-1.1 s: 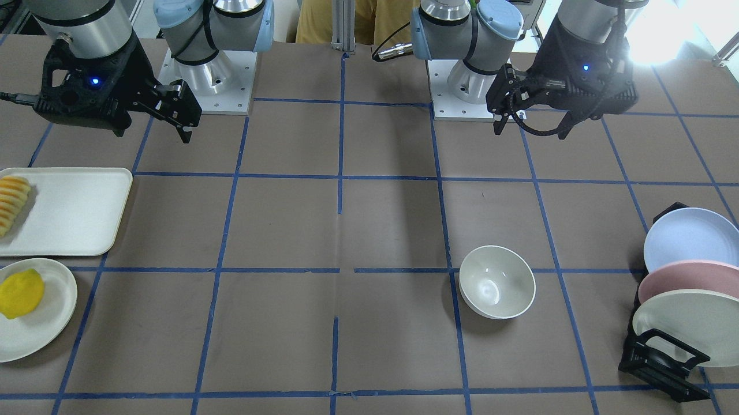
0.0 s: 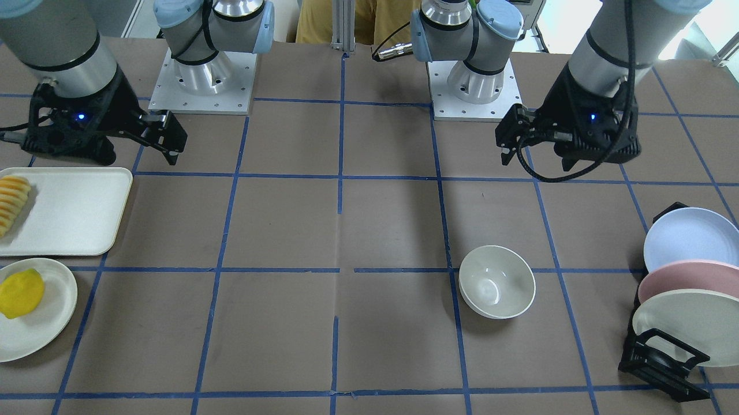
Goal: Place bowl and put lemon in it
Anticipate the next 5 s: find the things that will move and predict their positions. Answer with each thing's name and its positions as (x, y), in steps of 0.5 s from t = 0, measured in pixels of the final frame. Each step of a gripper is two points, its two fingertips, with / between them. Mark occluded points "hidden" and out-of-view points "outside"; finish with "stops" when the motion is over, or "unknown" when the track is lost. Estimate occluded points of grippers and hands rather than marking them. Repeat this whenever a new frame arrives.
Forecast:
white bowl: (497, 281) (497, 281) (497, 281) (497, 281) (488, 281) (437, 276) (386, 272) (341, 268) (329, 264) stops
yellow lemon: (20, 293) (20, 293) (20, 293) (20, 293) (19, 292) (18, 284) (17, 276) (22, 268) (63, 255) (121, 256) (179, 257)
robot's left gripper: (562, 166)/(506, 161) (576, 243)/(528, 238) (558, 282)/(516, 277) (544, 286)/(507, 281) (527, 286)/(524, 286) (521, 284)/(521, 284) (428, 273)/(428, 273) (375, 268)/(375, 268) (365, 264)/(365, 264) (370, 263)/(370, 263) (418, 259)/(384, 260)
robot's right gripper: (172, 160)/(113, 153) (92, 195)/(38, 182) (37, 253)/outside (26, 296)/outside (31, 303)/outside (35, 307)/outside (40, 297)/(13, 292) (31, 280)/(1, 275) (79, 269)/(47, 262) (149, 264)/(117, 258) (207, 268)/(174, 262)

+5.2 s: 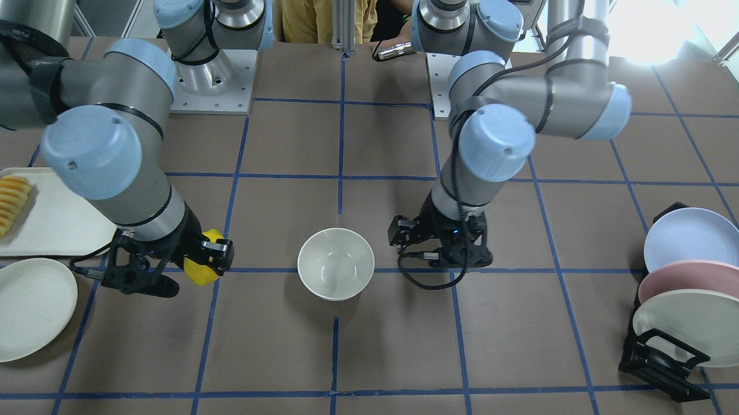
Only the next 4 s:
yellow lemon: (203, 257) (285, 263) (337, 268) stops
robot's left gripper: (461, 239)/(417, 238) (523, 162)/(470, 156) (527, 133)/(471, 126) (535, 127)/(477, 120) (544, 125)/(485, 118) (543, 125)/(484, 119) (544, 126)/(485, 120) (544, 131)/(485, 125) (545, 138)/(487, 131)
robot's right gripper: (235, 271)/(203, 265) (320, 271)/(291, 265) (352, 271)/(326, 264) (350, 270)/(324, 263) (350, 270)/(323, 263) (352, 266)/(310, 255) (316, 243)/(268, 232) (224, 183)/(171, 174) (203, 158)/(149, 149)

